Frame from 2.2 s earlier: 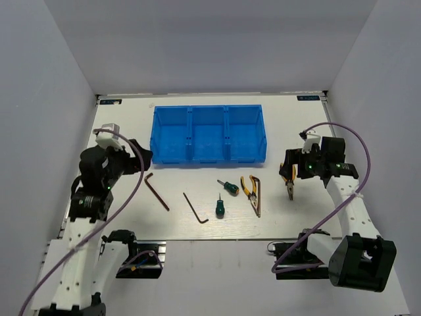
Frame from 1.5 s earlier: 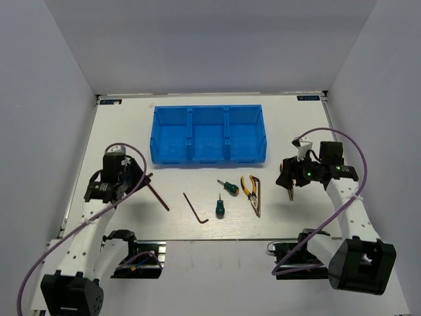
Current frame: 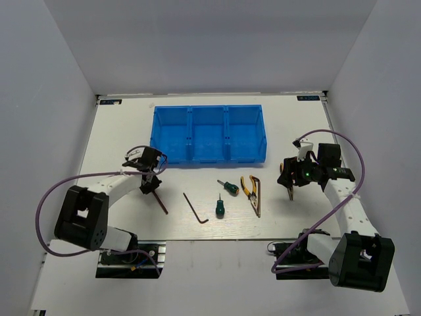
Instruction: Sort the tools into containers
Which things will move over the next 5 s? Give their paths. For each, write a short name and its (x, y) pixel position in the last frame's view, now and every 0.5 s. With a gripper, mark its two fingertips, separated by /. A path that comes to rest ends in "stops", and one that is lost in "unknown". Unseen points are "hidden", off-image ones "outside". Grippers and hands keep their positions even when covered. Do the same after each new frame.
large brown hex key: (157, 196) (165, 169) (178, 127) (178, 135) (178, 138) stops
large brown hex key: (259, 196) (259, 196) (259, 196) (259, 196) (259, 196) (260, 189) (259, 176) (218, 149) (168, 132) (168, 134) (172, 138)
robot's left gripper: (151, 189)/(152, 189) (161, 158)/(161, 157) (175, 115)/(176, 115) (167, 121)/(178, 120) (161, 145)/(175, 143) (173, 185)/(186, 183) (181, 198)/(195, 195) (179, 201)/(192, 198) (171, 205)/(184, 200) (177, 207)/(190, 203) (186, 207)/(196, 204)
robot's right gripper: (278, 180)/(291, 177) (280, 179)/(287, 177) (276, 182)/(281, 179) (264, 185)/(271, 181) (257, 184)/(265, 182) (262, 182)/(262, 182) (253, 160)/(253, 160) (210, 111)/(210, 111) (165, 116)/(165, 116) (172, 113)/(175, 111) (197, 112)/(201, 110)

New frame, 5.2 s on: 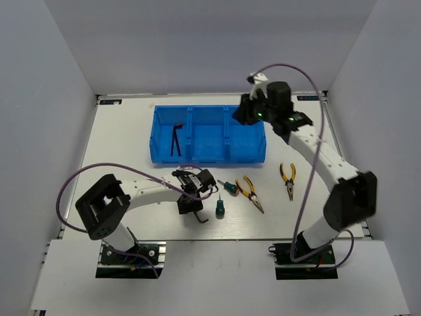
thin dark hex key: (195, 209) (189, 189) (178, 155) (169, 135) (165, 138) stops
yellow-handled pliers: (251, 193) (251, 193) (251, 193) (251, 193) (251, 193) (251, 194) (243, 173) (244, 141) (248, 134) stops
robot's left gripper: (187, 212)/(195, 210) (197, 208)/(197, 208) (182, 152)/(182, 152) (163, 128)/(168, 126) (165, 143)/(176, 141) (190, 170)/(200, 173) (206, 177)/(216, 179) (200, 177)/(211, 179) (214, 178)/(225, 180) (224, 185)/(236, 186) (221, 186)/(234, 188)
robot's right gripper: (232, 115)/(236, 114) (257, 155)/(263, 153) (263, 183)/(270, 179) (258, 191)/(266, 186) (246, 179)/(253, 175) (253, 176)/(253, 176) (244, 151)/(244, 151) (245, 113)/(246, 113) (264, 115)/(268, 114) (294, 167)/(306, 167) (292, 174)/(298, 174)

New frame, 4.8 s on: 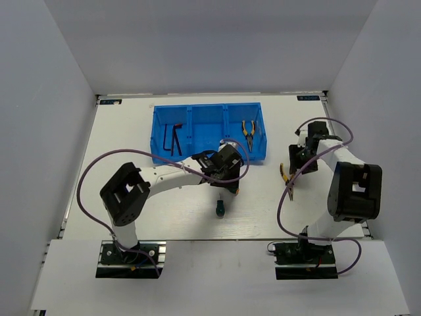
yellow-handled pliers: (288, 180) (290, 182) (276, 139) (244, 140) stops
stubby green screwdriver: (220, 207) (220, 207) (220, 207) (220, 207) (218, 193) (214, 153) (210, 133) (208, 132) (208, 132) hidden (208, 132)
green screwdriver with orange cap: (230, 187) (230, 187) (230, 187) (230, 187) (230, 187) (230, 187) (229, 186) (229, 185) (220, 174) (211, 144) (214, 143)
robot's left gripper: (224, 184)/(237, 186) (210, 193)/(224, 194) (206, 203)/(220, 205) (214, 204)/(227, 206) (217, 200)/(223, 201) (203, 148)/(209, 148) (203, 126)/(215, 126) (182, 131)/(193, 129) (159, 181)/(169, 179) (164, 185)/(175, 183) (173, 185)/(178, 184)
robot's right gripper: (291, 173)/(302, 173) (295, 172)/(295, 172) (275, 113)/(276, 113) (242, 130)/(252, 127) (248, 151)/(257, 146) (247, 182)/(256, 174) (235, 190)/(242, 180) (231, 191)/(236, 183) (216, 169)/(219, 163) (206, 141)/(213, 132) (222, 147)/(235, 132)

